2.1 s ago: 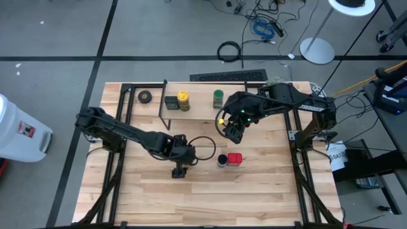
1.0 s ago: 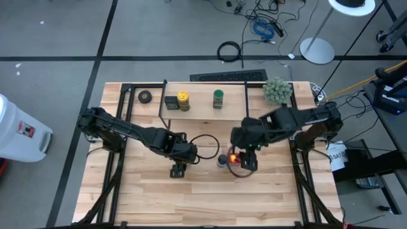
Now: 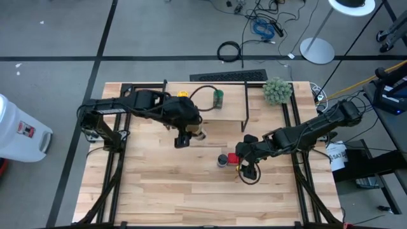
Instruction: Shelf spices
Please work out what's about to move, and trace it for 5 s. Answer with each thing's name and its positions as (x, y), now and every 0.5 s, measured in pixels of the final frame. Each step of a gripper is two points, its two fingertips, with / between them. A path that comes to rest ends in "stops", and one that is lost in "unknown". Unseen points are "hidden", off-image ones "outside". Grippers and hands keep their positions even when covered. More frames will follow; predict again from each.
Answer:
beige-lidded spice jar: (197, 132) (198, 119) (198, 114) (197, 107) (198, 101) (197, 96) (198, 96) (199, 100) (198, 102) stops
red-lidded spice container: (235, 160) (235, 160) (234, 160) (235, 160) (235, 159) (235, 159) (235, 157) (236, 155) (236, 148) (236, 137) (235, 128)
robot's left gripper: (196, 121)/(196, 135) (196, 108)/(197, 122) (196, 104)/(197, 117) (195, 97)/(197, 110) (196, 88)/(197, 101) (196, 86)/(197, 99) (196, 86)/(197, 99) (198, 92)/(198, 104) (198, 92)/(198, 104) (195, 94)/(195, 106) (195, 93)/(194, 105)
robot's right gripper: (237, 169)/(238, 156) (234, 163)/(235, 150) (234, 166)/(234, 152) (234, 164)/(234, 153) (234, 163)/(235, 154) (234, 163)/(236, 155) (236, 161)/(237, 153) (238, 159)/(240, 151) (239, 155)/(240, 146) (235, 141)/(237, 132) (233, 133)/(235, 124)

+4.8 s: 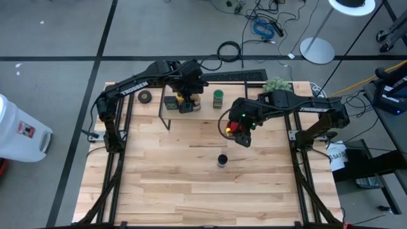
red-lidded spice container: (235, 128) (235, 128) (234, 127) (234, 126) (233, 123) (233, 120) (234, 115) (236, 108) (239, 98) (241, 93) (242, 94)
robot's left gripper: (195, 93)/(195, 105) (195, 94)/(195, 106) (197, 94)/(197, 105) (196, 91)/(196, 104) (195, 90)/(195, 103) (195, 91)/(195, 105) (196, 84)/(196, 100) (201, 74)/(202, 91) (212, 68)/(216, 86) (211, 78)/(214, 94) (216, 85)/(218, 101)
robot's right gripper: (233, 135)/(235, 125) (233, 133)/(235, 124) (233, 133)/(235, 124) (233, 131)/(235, 122) (233, 128)/(235, 119) (233, 125)/(235, 116) (233, 121)/(236, 112) (236, 111)/(239, 103) (239, 101)/(242, 93) (242, 96)/(245, 88) (242, 96)/(245, 88)

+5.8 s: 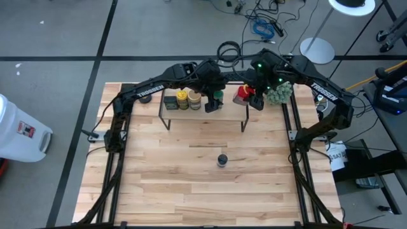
red-lidded spice container: (243, 95) (242, 95) (240, 95) (241, 95) (236, 94) (228, 92) (223, 99) (219, 102) stops
green-lidded spice jar: (218, 99) (218, 100) (218, 99) (218, 96) (213, 91) (205, 85) (200, 85) (201, 86) (201, 86) (202, 85) (221, 83)
robot's left gripper: (220, 89)/(222, 104) (219, 91)/(221, 105) (218, 93)/(220, 103) (219, 91)/(221, 99) (214, 82)/(217, 91) (205, 76)/(207, 86) (198, 75)/(201, 84) (199, 76)/(202, 85) (199, 76)/(202, 85) (200, 75)/(203, 85) (218, 70)/(221, 80)
robot's right gripper: (244, 100)/(246, 91) (242, 99)/(243, 91) (242, 99)/(243, 91) (243, 100)/(244, 91) (242, 99)/(243, 90) (229, 96)/(230, 87) (224, 103)/(224, 95) (220, 105)/(220, 97) (218, 104)/(219, 95) (220, 97)/(221, 88) (244, 85)/(246, 75)

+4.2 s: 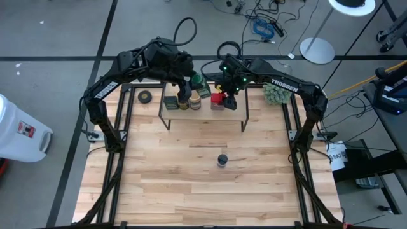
green-lidded spice jar: (201, 86) (207, 84) (230, 83) (236, 86) (234, 92) (230, 97) (230, 98) (230, 99) stops
robot's left gripper: (199, 76)/(202, 85) (203, 72)/(206, 81) (228, 72)/(230, 82) (235, 76)/(237, 85) (233, 83)/(235, 92) (231, 90)/(232, 98) (230, 90)/(231, 98) (230, 90)/(231, 99) (230, 91)/(231, 100) stops
robot's right gripper: (219, 104)/(219, 95) (227, 91)/(229, 81) (248, 84)/(250, 73) (246, 89)/(247, 76) (251, 86)/(253, 73) stops

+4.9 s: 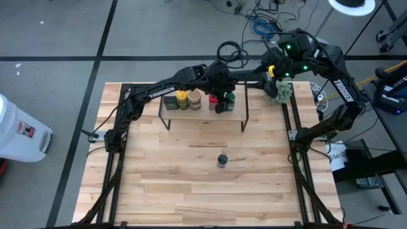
robot's left gripper: (231, 93)/(232, 103) (231, 93)/(232, 103) (231, 93)/(231, 102) (231, 92)/(231, 102) (229, 86)/(230, 97) (215, 73)/(218, 85) (204, 74)/(207, 85) stops
robot's right gripper: (251, 86)/(253, 73) (251, 86)/(253, 73) (251, 86)/(253, 73) (250, 86)/(253, 73) (250, 86)/(253, 73) (260, 123)/(256, 110) (232, 155)/(229, 141) (222, 164)/(221, 149) (222, 168)/(222, 154) (222, 166)/(223, 156) (224, 164)/(225, 157)

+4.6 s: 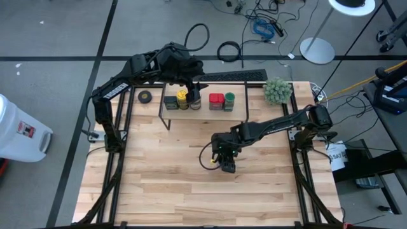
black-lidded purple spice jar: (222, 161) (223, 162) (224, 163) (226, 155) (230, 142) (236, 126) (244, 108) (248, 98) (243, 100) (241, 101) (240, 102)
robot's left gripper: (204, 74)/(207, 85) (204, 73)/(207, 85) (204, 73)/(207, 85) (204, 73)/(207, 84) (204, 73)/(207, 84) (203, 72)/(207, 83) (202, 70)/(207, 81) (203, 65)/(208, 76) stops
robot's right gripper: (222, 166)/(223, 157) (224, 164)/(225, 157) (225, 164)/(226, 157) (228, 159)/(229, 152) (232, 143)/(234, 137) (238, 128)/(239, 122) (250, 108)/(252, 101) (251, 99)/(253, 91) (245, 102)/(246, 94) (244, 102)/(243, 94) (242, 103)/(242, 95)

